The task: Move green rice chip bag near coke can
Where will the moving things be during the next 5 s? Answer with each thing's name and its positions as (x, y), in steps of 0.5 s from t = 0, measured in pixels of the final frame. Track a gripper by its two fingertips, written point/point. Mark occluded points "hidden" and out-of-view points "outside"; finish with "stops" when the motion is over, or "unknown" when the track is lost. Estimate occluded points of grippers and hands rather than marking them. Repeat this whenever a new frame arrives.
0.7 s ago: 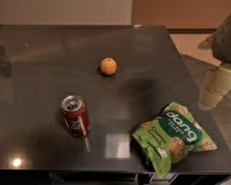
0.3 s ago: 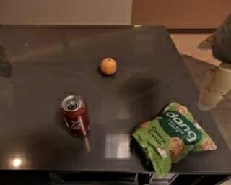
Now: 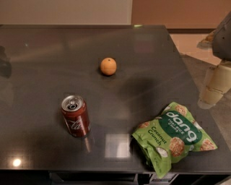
green rice chip bag: (172, 137) (172, 137) (172, 137) (172, 137) (172, 138) (172, 140) (170, 139) (164, 134) (152, 126) (144, 124) (137, 120)
robot gripper: (198, 46)/(204, 107) (184, 53)/(198, 114) (175, 71)/(200, 134) (168, 95)/(205, 160) (164, 109)/(199, 165) (161, 119)/(188, 159) (161, 123)/(179, 151) (159, 121)/(169, 142) (149, 113)/(158, 134) (142, 111)/(150, 131) (136, 108)/(143, 128)

